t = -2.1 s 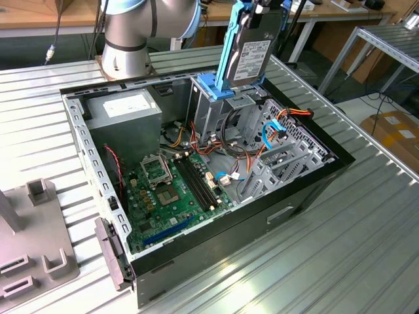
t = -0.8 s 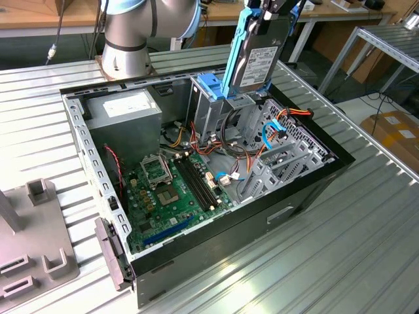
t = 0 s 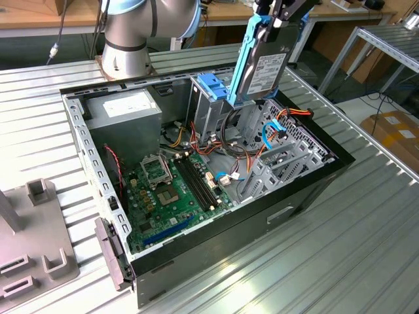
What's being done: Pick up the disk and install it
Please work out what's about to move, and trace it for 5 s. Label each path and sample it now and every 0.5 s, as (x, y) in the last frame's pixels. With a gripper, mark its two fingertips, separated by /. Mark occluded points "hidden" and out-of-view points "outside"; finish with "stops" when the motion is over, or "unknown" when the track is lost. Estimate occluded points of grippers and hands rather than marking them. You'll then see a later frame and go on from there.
hard disk in blue caddy: (264, 58) (267, 60) (268, 57) (270, 55) (272, 56) (275, 59) (280, 64) (287, 70) (293, 76) (299, 82) (304, 88)
gripper: (257, 32)/(268, 40) (259, 33)/(270, 42) (261, 29)/(272, 38) (262, 25)/(274, 33) (265, 27)/(277, 36) (270, 30)/(282, 39) (274, 33)/(286, 42) (280, 38)/(292, 48) (292, 47)/(305, 57) (299, 53)/(312, 63) (303, 58)/(318, 69)

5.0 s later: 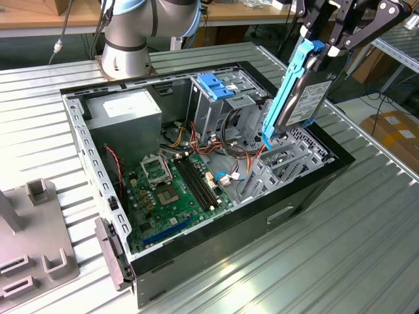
hard disk in blue caddy: (304, 88) (304, 96) (304, 104) (304, 106) (304, 107) (304, 109) (303, 111) (303, 114) (302, 117) stops
gripper: (303, 58)/(318, 69) (303, 72)/(317, 83) (302, 77)/(315, 88) (302, 78)/(315, 89) (301, 79)/(315, 90) (301, 81)/(314, 92) (302, 84)/(315, 95) (301, 87)/(314, 98) (301, 90)/(313, 101) stops

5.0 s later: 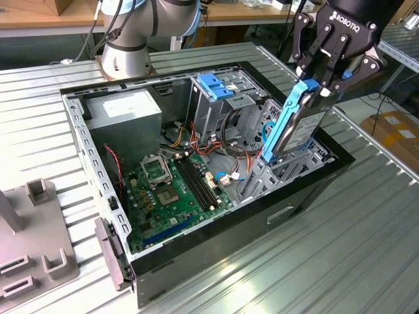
hard disk in blue caddy: (301, 119) (300, 121) (299, 123) (299, 123) (298, 124) (297, 126) (295, 130) (293, 133) (291, 136) (289, 139) (287, 143)
gripper: (299, 92)/(312, 103) (298, 95)/(310, 106) (297, 97)/(309, 108) (295, 96)/(307, 107) (295, 96)/(307, 107) (294, 100)/(306, 111) (292, 104)/(304, 115) (291, 109)/(302, 120) (290, 111)/(301, 122) (288, 115)/(299, 126) (285, 122)/(295, 133)

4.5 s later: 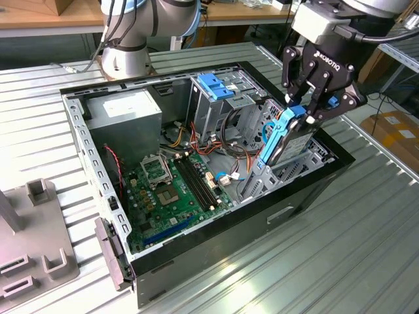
hard disk in blue caddy: (289, 139) (287, 143) (285, 147) (283, 150) (281, 154) (280, 157) (278, 160) (276, 164) (274, 166) stops
gripper: (288, 115)/(299, 126) (285, 122)/(295, 133) (281, 129)/(291, 140) (281, 130)/(291, 141) (278, 134)/(288, 145) (276, 139)/(285, 149) (275, 139)/(285, 150) (273, 144)/(282, 154) (271, 148)/(280, 158) (269, 151)/(278, 161) (269, 151)/(278, 161)

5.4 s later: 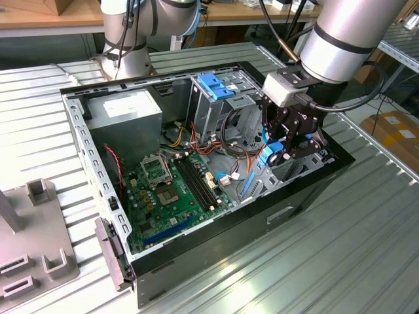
gripper: (269, 151)/(278, 161) (267, 145)/(282, 162) (271, 138)/(287, 156) (273, 134)/(289, 152) (273, 133)/(289, 151) (273, 133)/(289, 150) (273, 133)/(288, 151) (277, 141)/(281, 145) (280, 143)/(281, 143) (280, 146)/(280, 146) (279, 147)/(279, 147)

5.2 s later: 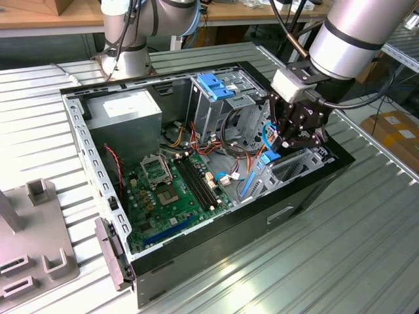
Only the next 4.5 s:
gripper: (279, 149)/(279, 149) (278, 150)/(279, 150) (281, 145)/(282, 145) (285, 143)/(285, 143) (286, 140)/(286, 140) (286, 140)/(287, 140) (287, 140)/(287, 140) (288, 139)/(288, 139) (290, 136)/(290, 137) (288, 134)/(288, 135)

